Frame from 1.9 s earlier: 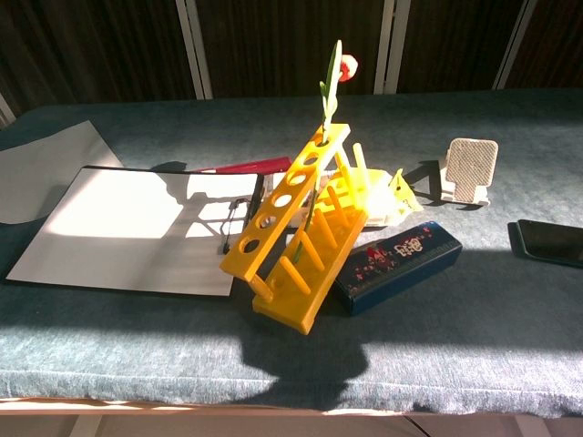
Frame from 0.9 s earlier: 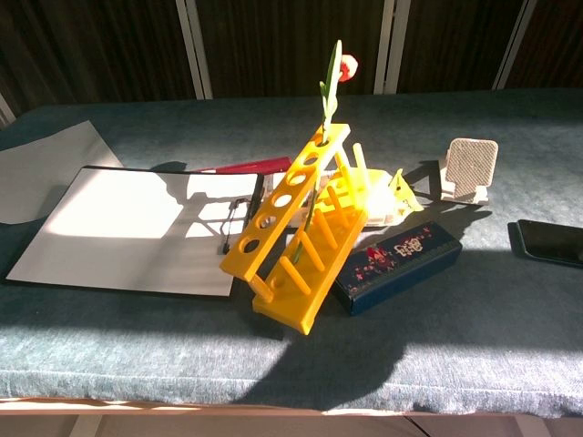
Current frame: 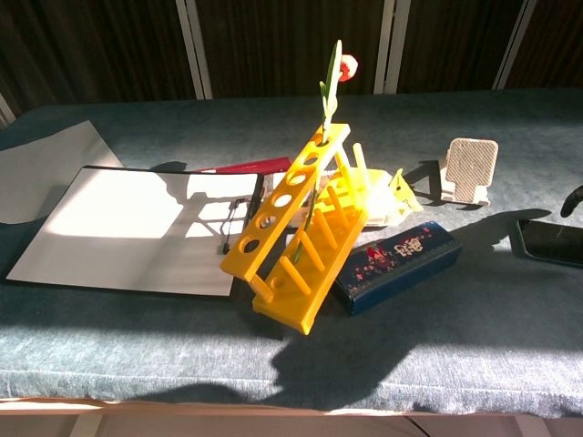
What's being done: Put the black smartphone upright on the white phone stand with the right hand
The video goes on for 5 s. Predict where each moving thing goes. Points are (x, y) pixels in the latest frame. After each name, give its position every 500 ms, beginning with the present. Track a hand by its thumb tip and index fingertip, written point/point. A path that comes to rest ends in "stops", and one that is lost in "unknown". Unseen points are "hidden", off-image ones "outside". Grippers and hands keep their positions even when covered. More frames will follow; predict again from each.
black smartphone: (577, 246) (577, 246) (577, 246) (577, 246) (579, 247) (580, 241) (581, 223) (576, 103) (527, 83) (497, 100) (488, 121)
right robot hand: (581, 259)/(564, 215) (581, 266)/(567, 224) (581, 267)/(568, 226) (581, 268)/(570, 227) (581, 268)/(574, 227) (581, 262)/(576, 222) (581, 241)/(579, 203) (581, 122)/(563, 88) (549, 101)/(498, 79) (520, 117)/(465, 107) (513, 134)/(456, 128)

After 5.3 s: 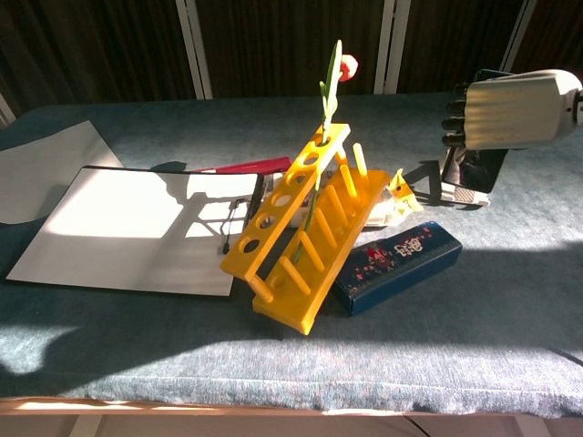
black smartphone: (483, 134) (479, 142) (481, 145) (483, 144) (478, 143) stops
right robot hand: (508, 144)/(451, 141) (505, 151)/(448, 147) (507, 154)/(449, 152) (509, 153)/(449, 149) (512, 151)/(423, 150) (512, 150)/(420, 152) (499, 141)/(416, 125) outside outside outside outside

